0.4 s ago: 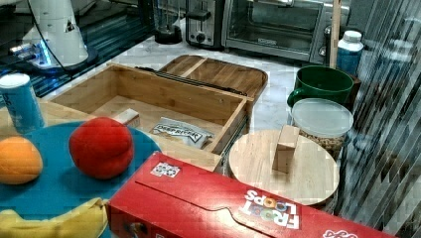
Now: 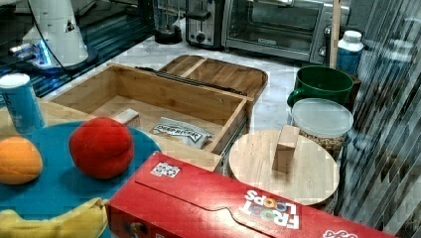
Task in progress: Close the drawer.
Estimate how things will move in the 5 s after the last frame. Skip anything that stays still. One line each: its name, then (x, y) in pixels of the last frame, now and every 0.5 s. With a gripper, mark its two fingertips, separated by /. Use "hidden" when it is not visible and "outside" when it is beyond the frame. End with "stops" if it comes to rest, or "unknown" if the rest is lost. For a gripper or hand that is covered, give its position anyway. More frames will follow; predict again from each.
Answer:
wooden drawer with black handle: (153, 114) (153, 114) (153, 114) (153, 114) (153, 114) (152, 115) (148, 118) (145, 121) (137, 128) (123, 140) (111, 151)
Deep River snack bag: (179, 135) (179, 135) (179, 135) (179, 135) (179, 135) (178, 135) (175, 138) (172, 141) (170, 143) hidden hidden
small pale box: (124, 122) (124, 122) (124, 122) (124, 122) (124, 122) (123, 122) (119, 125) (115, 128) (112, 130) hidden hidden
black robot gripper: outside outside (198, 31)/(201, 26) (197, 39)/(200, 34) (196, 52)/(199, 48) (195, 64)/(197, 62) (190, 74)/(192, 71) (186, 84)/(188, 81) (178, 95)/(180, 92) (165, 107)/(167, 104) (154, 120)/(157, 117)

